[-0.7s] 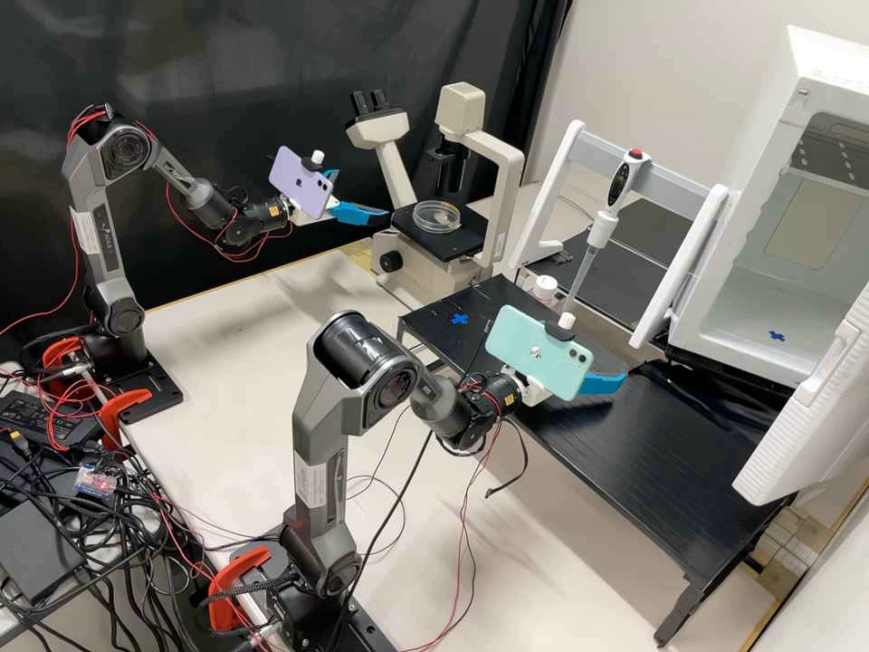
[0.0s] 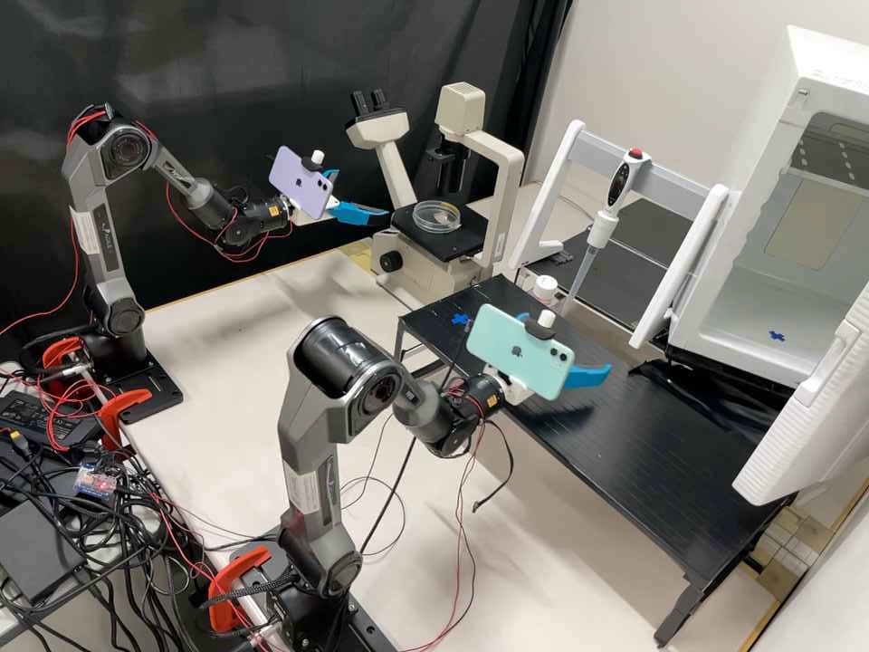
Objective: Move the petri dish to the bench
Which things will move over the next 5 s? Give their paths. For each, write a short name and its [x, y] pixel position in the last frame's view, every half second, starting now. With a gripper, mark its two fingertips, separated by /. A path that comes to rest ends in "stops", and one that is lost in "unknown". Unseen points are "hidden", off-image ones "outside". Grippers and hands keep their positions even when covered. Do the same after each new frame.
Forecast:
robot's right gripper: [610, 374]/[530, 319] [531, 273]/[442, 250] [485, 209]/[398, 206] [472, 192]/[389, 195] [482, 197]/[401, 191] [482, 223]/[404, 210] [470, 223]/[434, 216] [468, 226]/[432, 219] [464, 228]/[428, 221] [458, 231]/[422, 224] [455, 232]/[416, 228]

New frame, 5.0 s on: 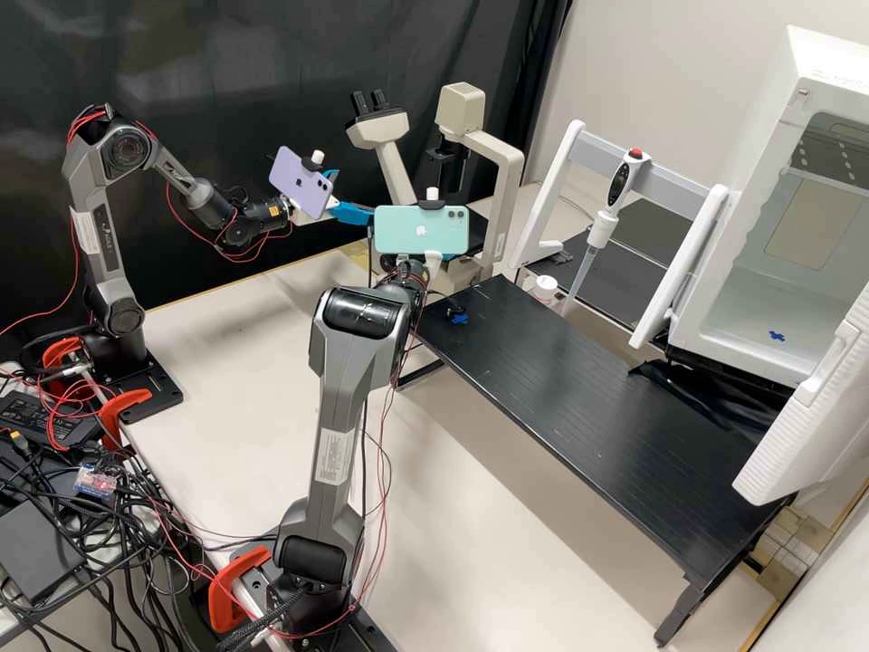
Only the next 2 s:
robot's right gripper: [455, 232]/[416, 228] [475, 284]/[436, 273] [479, 315]/[439, 300] [477, 319]/[437, 305] [513, 334]/[427, 304]

